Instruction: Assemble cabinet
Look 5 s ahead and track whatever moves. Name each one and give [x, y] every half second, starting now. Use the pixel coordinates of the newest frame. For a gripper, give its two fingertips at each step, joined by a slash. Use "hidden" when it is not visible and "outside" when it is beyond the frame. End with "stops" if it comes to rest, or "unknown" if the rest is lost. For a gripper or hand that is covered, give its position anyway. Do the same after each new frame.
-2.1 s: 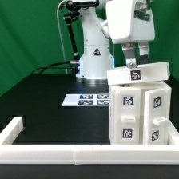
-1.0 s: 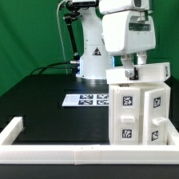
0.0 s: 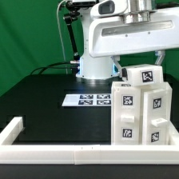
white cabinet top: [142, 74] [139, 74] [139, 74] [140, 74] [141, 74] [140, 73] [140, 74] [139, 74] [136, 74] stops
white cabinet body with doors: [141, 116] [141, 116] [140, 116] [138, 115] [138, 115] [140, 114] [140, 114] [139, 114] [136, 115] stops
gripper: [125, 77]/[152, 74] [126, 76]/[153, 74] [129, 76]/[151, 74] [134, 76]/[147, 75] [140, 74]/[144, 76] [147, 73]/[141, 77] [147, 62]/[143, 62] [145, 63]/[149, 62] [135, 65]/[160, 59] [131, 63]/[167, 55] [129, 62]/[168, 53]

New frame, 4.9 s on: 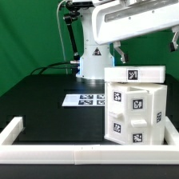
white cabinet body with doors: [136, 116] [136, 116] [136, 116] [136, 116] [136, 116] [136, 116] [132, 115] [131, 115] [133, 115] [135, 115] [139, 116]
gripper: [129, 61]/[169, 52] [128, 61]/[160, 55] [135, 65]/[151, 62] [138, 65]/[143, 64] [137, 73]/[141, 70] [135, 74]/[138, 72] [126, 75]/[135, 72] [121, 75]/[141, 73] [119, 75]/[144, 73] [119, 75]/[146, 73] [125, 75]/[151, 73]

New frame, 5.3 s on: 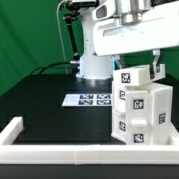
white cabinet top: [139, 75] [144, 75] [147, 75] stops
white cabinet body with doors: [142, 116] [145, 116] [146, 116] [146, 116] [146, 116] [146, 116] [146, 116] [146, 116] [146, 116] [146, 116] [144, 116]
gripper: [127, 75]/[151, 73] [134, 74]/[152, 73] [137, 74]/[152, 73] [135, 64]/[156, 59] [134, 63]/[162, 58] [127, 63]/[167, 56] [124, 64]/[161, 57] [130, 65]/[153, 60] [138, 65]/[144, 61] [151, 70]/[141, 66] [149, 80]/[139, 74]

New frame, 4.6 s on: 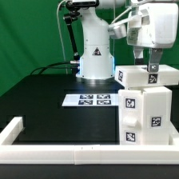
white cabinet top: [148, 76] [146, 76] [145, 76] [145, 77] [148, 77] [152, 77] [155, 77] [154, 77] [157, 76] stops
white cabinet body with doors: [146, 116] [143, 116] [141, 116] [139, 116] [138, 116] [143, 116] [147, 116] [149, 116] [152, 115] stops
gripper: [151, 71]/[139, 67] [149, 80]/[138, 74] [145, 80]/[140, 75] [139, 79]/[146, 75] [135, 79]/[152, 76] [138, 78]/[161, 77] [139, 77]/[166, 78] [142, 77]/[169, 78] [149, 76]/[172, 78] [149, 76]/[167, 79] [152, 76]/[165, 80]

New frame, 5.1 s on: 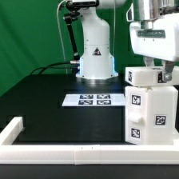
gripper: [153, 76]/[165, 80] [151, 69]/[168, 72] [152, 63]/[171, 65] [148, 65]/outside [147, 67]/outside [140, 64]/[174, 58] [141, 63]/[165, 58] [144, 62]/[150, 58] [160, 66]/[148, 62] [160, 77]/[148, 72] [157, 77]/[149, 74]

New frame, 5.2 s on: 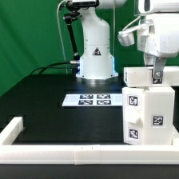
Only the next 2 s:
white cabinet top: [155, 77] [154, 77] [156, 78] [156, 77] [151, 77]
gripper: [156, 77]/[150, 74] [151, 78]/[156, 74] [146, 77]/[162, 74] [142, 76]/[166, 75] [138, 75]/[165, 76]

